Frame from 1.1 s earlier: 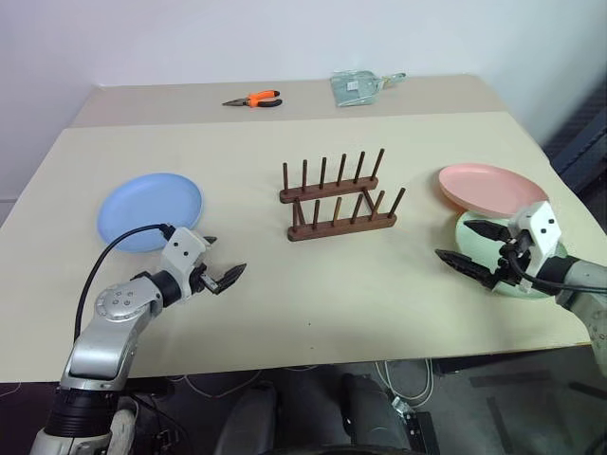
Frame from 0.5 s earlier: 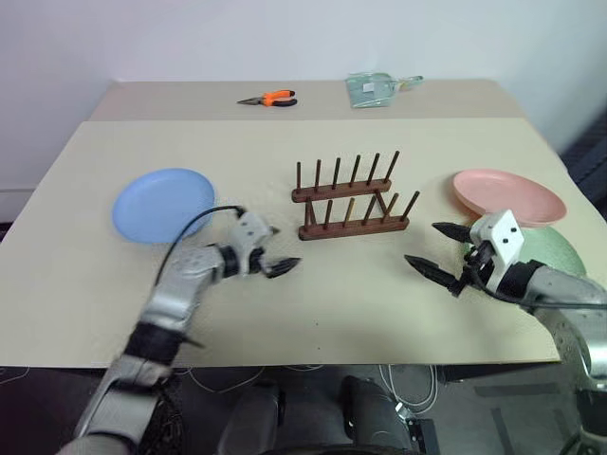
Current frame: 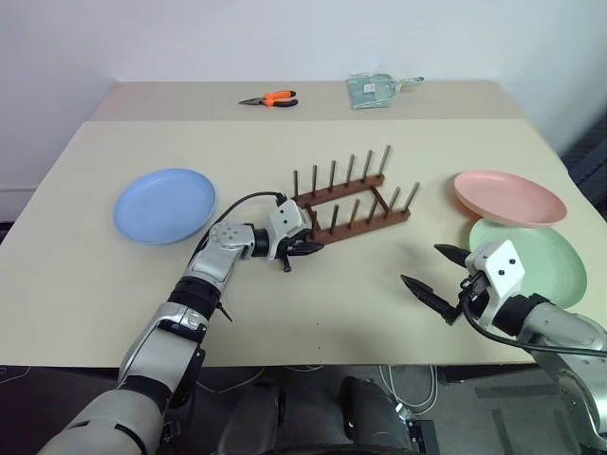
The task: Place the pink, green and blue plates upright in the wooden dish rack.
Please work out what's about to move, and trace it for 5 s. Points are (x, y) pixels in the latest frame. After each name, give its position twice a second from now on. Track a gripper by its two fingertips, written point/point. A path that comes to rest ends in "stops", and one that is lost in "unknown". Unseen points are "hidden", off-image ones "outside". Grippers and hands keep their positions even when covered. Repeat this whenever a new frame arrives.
wooden dish rack: (352, 203) (365, 240) (360, 240) (359, 223) (354, 204) stops
pink plate: (510, 199) (510, 199) (501, 196) (504, 197) (500, 195) (499, 179) (485, 123) (441, 133) (417, 169) stops
green plate: (527, 263) (527, 263) (520, 259) (522, 260) (519, 258) (518, 256) (518, 255) (524, 258) (525, 258) (523, 236) (514, 147)
blue plate: (165, 206) (165, 206) (158, 210) stops
left gripper: (312, 230)/(324, 246) (315, 254)/(322, 282) (301, 288)/(304, 295) (311, 266)/(314, 270) (316, 247)/(318, 250) (342, 265)/(345, 268) (326, 257)/(329, 260) (318, 253)/(321, 257) (322, 256)/(324, 260) (328, 260)/(331, 264) (319, 258)/(322, 262)
right gripper: (433, 246)/(400, 275) (450, 259)/(419, 291) (417, 287)/(413, 293) (420, 251)/(412, 260) (446, 220)/(432, 233) (494, 198)/(492, 203) (483, 154)/(478, 156) (464, 130)/(454, 131) (515, 142)/(485, 142) (482, 241)/(463, 251) (492, 155)/(486, 159)

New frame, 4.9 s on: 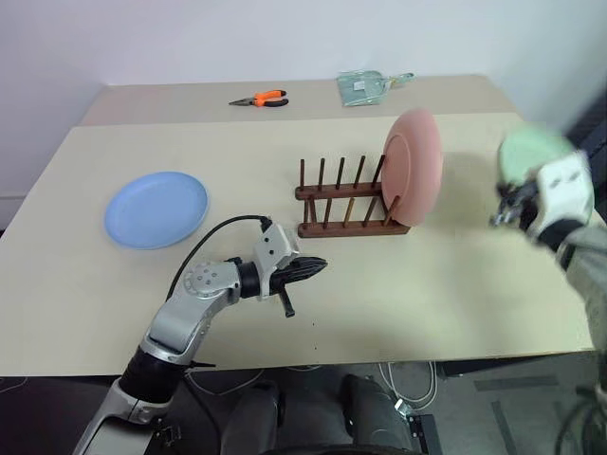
pink plate: (413, 168) (416, 170) (411, 168) (407, 168) (407, 167) (412, 169) (412, 169) (407, 167) (400, 166) stops
green plate: (543, 167) (400, 68) (372, 124) (363, 163) (361, 170) (367, 171) (366, 170) (360, 168) stops
blue plate: (156, 210) (158, 209) (155, 209) (152, 211) (151, 209) (156, 205) (206, 164) (272, 120) (273, 109) (293, 119) (309, 151)
left gripper: (325, 260)/(328, 264) (293, 253)/(296, 256) (294, 256)/(297, 259) (267, 229)/(287, 249) (184, 200)/(205, 211) (134, 212)/(140, 219) (158, 167)/(161, 173) (215, 108)/(217, 117) (138, 143)/(166, 141) (234, 224)/(253, 239) (245, 229)/(263, 246)
right gripper: (510, 183)/(505, 188) (417, 43)/(411, 45) (381, 90)/(376, 92) (407, 75)/(381, 84) (404, 58)/(361, 96) (353, 104)/(319, 157) (314, 143)/(298, 183) (275, 183)/(279, 191) (270, 143)/(269, 148) (288, 114)/(284, 115) (321, 98)/(305, 109)

